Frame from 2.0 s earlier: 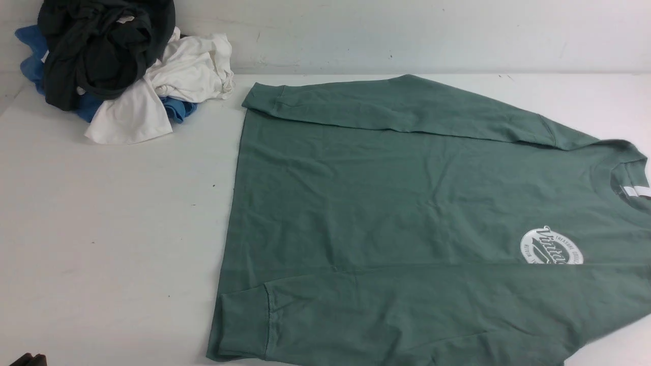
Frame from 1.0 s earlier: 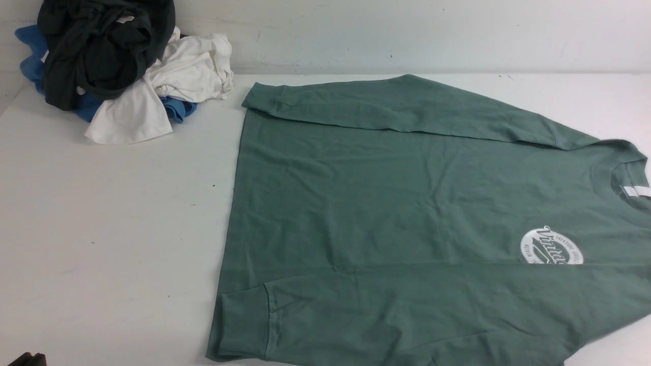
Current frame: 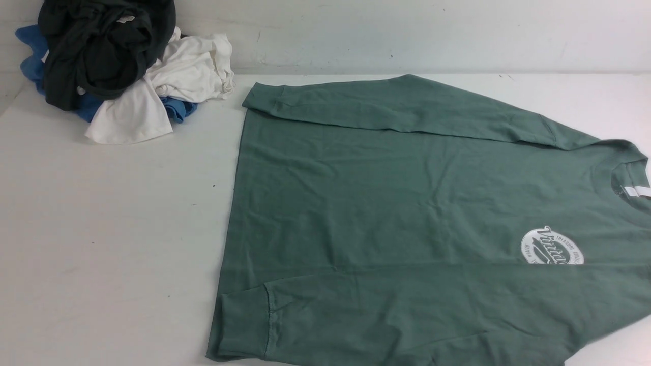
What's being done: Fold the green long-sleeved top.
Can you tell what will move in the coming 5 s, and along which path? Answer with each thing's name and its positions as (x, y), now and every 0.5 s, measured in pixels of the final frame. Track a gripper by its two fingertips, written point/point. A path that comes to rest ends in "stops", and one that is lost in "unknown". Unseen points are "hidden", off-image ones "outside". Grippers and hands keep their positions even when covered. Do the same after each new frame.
robot's left gripper: outside (194, 306)/(197, 307) (223, 307)/(248, 312) (248, 264)/(249, 264) (247, 137)/(248, 137) (249, 108)/(268, 114) (239, 88)/(260, 89) (240, 124)/(262, 125) (255, 116)/(267, 117) (263, 76)/(266, 76) (235, 108)/(256, 110)
robot's right gripper: outside (604, 279)/(604, 279) (549, 281)/(549, 281) (549, 278)/(549, 278) (550, 262)/(550, 261) (504, 285)/(504, 284) (482, 343)/(482, 343) (526, 345)/(526, 345) (520, 329)/(520, 329) stops

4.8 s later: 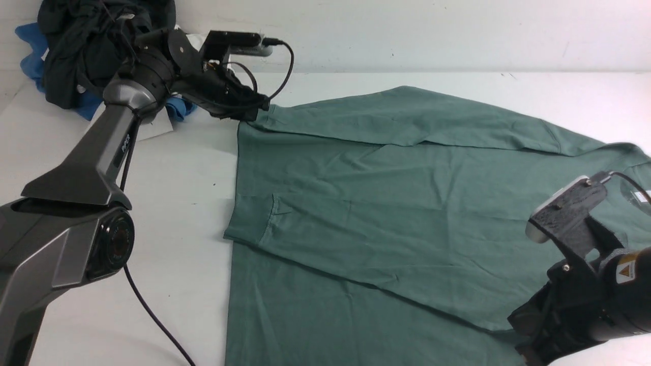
green long-sleeved top: (427, 240) (427, 240) (426, 239) (425, 239) (422, 244) (421, 248) (421, 248) (421, 248) (419, 244) (395, 232) (385, 230)
robot's left gripper: (250, 114)/(257, 115) (232, 101)/(252, 101) (258, 108)/(259, 108) (257, 50)/(257, 50) (226, 165)/(226, 165) (262, 213)/(263, 214) (217, 267)/(236, 277) outside (216, 344)/(216, 345) (125, 249)/(126, 250) (120, 247)/(120, 248)
robot's right gripper: (518, 322)/(518, 321) (518, 322)/(519, 322) (517, 316)/(518, 316) (524, 313)/(524, 313) (560, 265)/(561, 265) (558, 237)/(558, 236) (560, 234)/(560, 234) (558, 245)/(558, 245) (554, 292)/(555, 291) outside/(575, 343) (576, 336)/(577, 334)

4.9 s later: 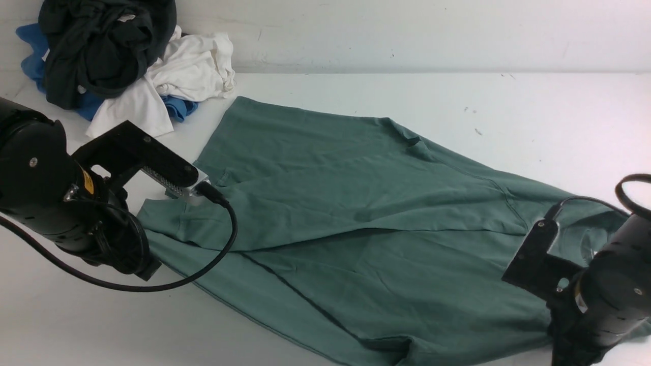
green long-sleeved top: (387, 234) (379, 202) (379, 191) (384, 197) (384, 197) (384, 197) (384, 197) (386, 197) (387, 195) (385, 182) (386, 182)
robot's left gripper: (121, 246)/(122, 247) (144, 134)/(145, 135) (210, 108)/(219, 111) (199, 87)/(218, 92) (258, 141)/(262, 142) (221, 79)/(225, 80) (231, 114)/(236, 115) (181, 158)/(203, 162) (212, 144)/(213, 144) (212, 72)/(212, 72) (198, 95)/(220, 98)
robot's right gripper: (564, 346)/(567, 339) (605, 182)/(606, 181) (549, 182)/(561, 173) (576, 169)/(587, 164) (457, 161)/(457, 161) (546, 130)/(547, 130) (610, 239)/(612, 239) (591, 200)/(593, 200) (571, 204)/(573, 203) (571, 204)/(573, 204) (550, 195)/(552, 194)

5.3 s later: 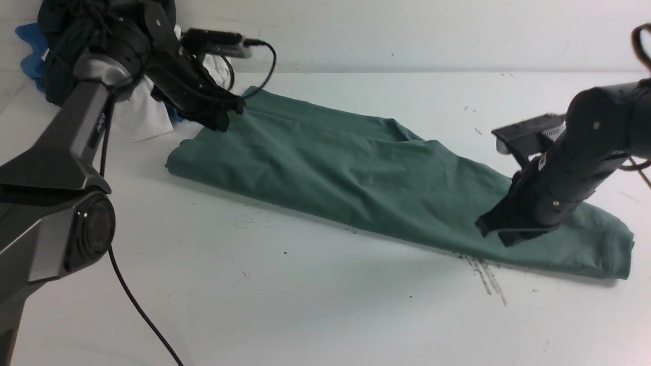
green long-sleeved top: (387, 183) (370, 195) (356, 205) (356, 205) (356, 205) (356, 205) (356, 198) (356, 192) stops
robot's left gripper: (221, 125)/(227, 126) (216, 188)/(216, 188) (188, 139)/(188, 139) (198, 157)/(213, 172) (156, 152)/(180, 157) (176, 160)/(176, 160) (180, 86)/(180, 86) (187, 129)/(195, 132) (189, 127)/(189, 127) (186, 103)/(189, 103) (194, 126)/(197, 127)
robot's right gripper: (505, 237)/(507, 237) (593, 238)/(595, 238) (610, 213)/(612, 213) (541, 225)/(542, 225) (541, 226)/(543, 226) (539, 225)/(541, 225) (534, 212)/(536, 212) (463, 146)/(471, 141) (402, 154)/(414, 149) (413, 146)/(414, 146) (415, 151)/(415, 151)

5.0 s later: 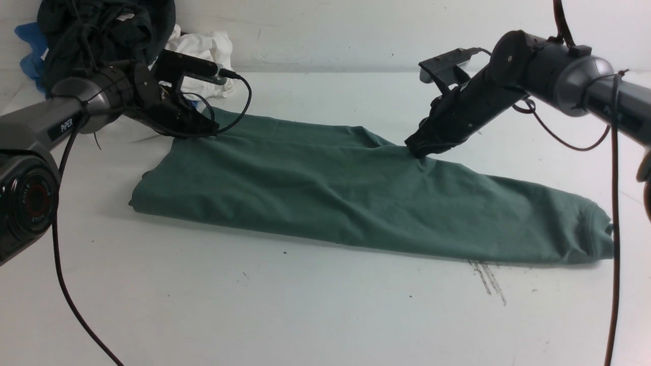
green long-sleeved top: (356, 190) (356, 190) (356, 190) (360, 190) (361, 191) (361, 192) (361, 193) (361, 192) (361, 192) (361, 182) (360, 174)
robot's left gripper: (194, 126)/(197, 126) (192, 102)/(194, 103) (198, 128)/(204, 129) (192, 74)/(192, 74) (197, 127)/(217, 130) (211, 125)/(212, 126) (201, 103)/(201, 103) (193, 109)/(210, 114) (205, 127)/(209, 128) (199, 72)/(199, 72) (211, 98)/(212, 99)
robot's right gripper: (415, 151)/(415, 151) (417, 147)/(418, 147) (417, 149)/(417, 149) (428, 146)/(428, 146) (420, 155)/(421, 155) (421, 158)/(421, 158) (425, 150)/(426, 149) (419, 155)/(419, 155) (418, 153)/(418, 153) (419, 140)/(419, 140) (415, 136)/(416, 136)

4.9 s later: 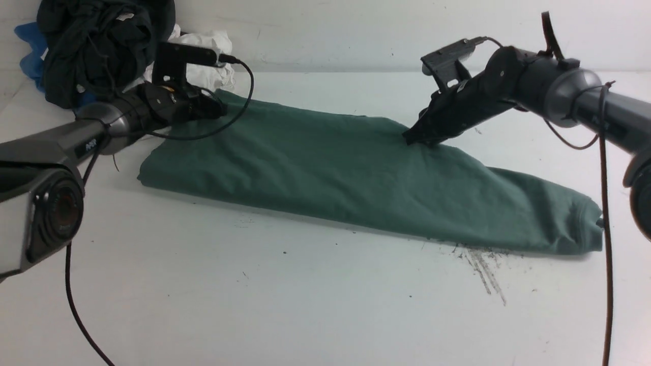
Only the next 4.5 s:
green long-sleeved top: (360, 174) (359, 173) (358, 174) (356, 179) (367, 188) (371, 192) (387, 190) (448, 185) (411, 192) (396, 195)
robot's left gripper: (204, 94)/(204, 94) (210, 69)/(234, 74) (204, 158)/(204, 158) (184, 213)/(184, 213) (162, 163)/(162, 163) (116, 97)/(116, 97) (6, 192)/(6, 192) (11, 241)/(11, 241) (37, 238)/(37, 238) (44, 239)/(45, 239)
robot's right gripper: (416, 133)/(416, 132) (415, 126)/(428, 120) (439, 187)/(440, 187) (520, 222)/(520, 222) (597, 183)/(598, 183) (578, 177)/(619, 176) (600, 193)/(605, 193) (578, 52)/(580, 52) (321, 180)/(325, 179) (314, 156)/(335, 145)

